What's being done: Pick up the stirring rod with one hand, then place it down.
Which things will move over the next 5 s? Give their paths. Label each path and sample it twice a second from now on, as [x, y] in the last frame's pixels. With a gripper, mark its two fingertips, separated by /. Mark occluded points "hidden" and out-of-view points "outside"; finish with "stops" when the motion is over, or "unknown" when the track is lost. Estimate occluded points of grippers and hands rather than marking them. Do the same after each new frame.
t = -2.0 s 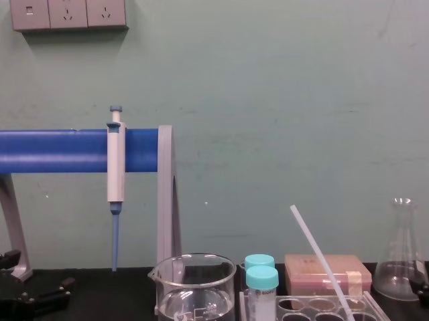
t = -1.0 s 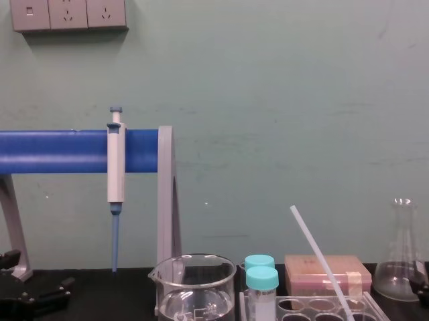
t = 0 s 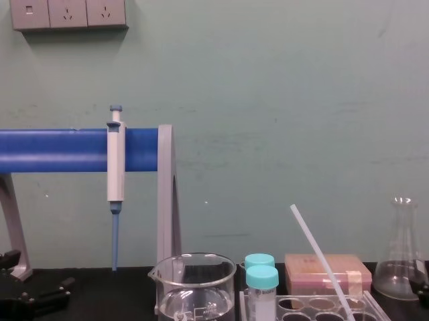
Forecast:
right black gripper: [412, 282]/[428, 251] [412, 282]/[428, 251] [407, 276]/[427, 245] [378, 251]/[418, 218] [340, 238]/[378, 203] [314, 238]/[347, 205] [300, 241]/[331, 212] [291, 242]/[319, 215] [288, 244]/[316, 218] [289, 242]/[313, 220] [295, 238]/[309, 224]

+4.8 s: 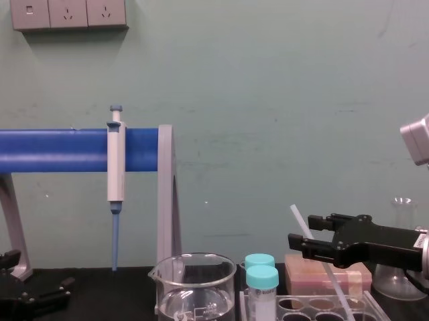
white translucent stirring rod: [328, 276] [336, 275] [338, 267] [341, 242] [346, 198] [360, 173] [383, 181] [391, 184] stops
right black gripper: [291, 241]/[311, 222] [300, 235]/[306, 228] [303, 223]/[308, 218] [307, 196]/[311, 192] [314, 150]/[319, 145] [330, 123]/[336, 118] [355, 128]/[362, 122] [363, 131]/[370, 125] stops

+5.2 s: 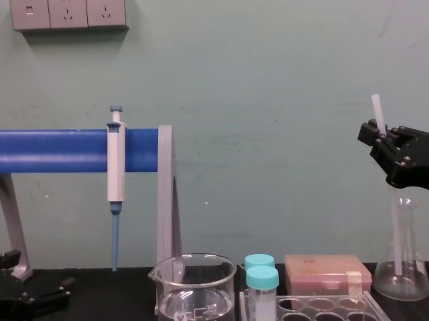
white translucent stirring rod: [391, 185] [391, 185] [391, 185] [391, 185] [391, 185] [391, 185] [384, 187] [371, 191] [356, 199] [340, 213] [334, 224]
right black gripper: [363, 131]/[370, 125] [363, 131]/[370, 125] [363, 131]/[370, 125] [363, 131]/[370, 125] [363, 131]/[370, 125] [363, 131]/[370, 125] [355, 135]/[362, 129] [343, 140]/[350, 135] [328, 149]/[335, 144] [314, 163]/[320, 159] [308, 174]/[314, 169]

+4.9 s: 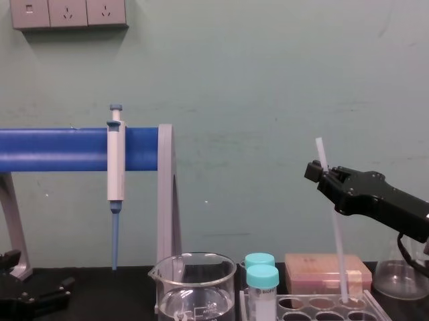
white translucent stirring rod: [334, 221] [332, 237] [333, 258] [336, 266] [336, 266] [331, 275] stops
right black gripper: [308, 171]/[314, 166] [306, 188]/[312, 183] [304, 211]/[310, 207] [305, 220]/[310, 217] [306, 221]/[311, 217] [299, 221]/[312, 216] [292, 222]/[317, 215] [294, 213]/[324, 205] [310, 163]/[347, 158] [363, 176]/[411, 179] [388, 218]/[428, 219]

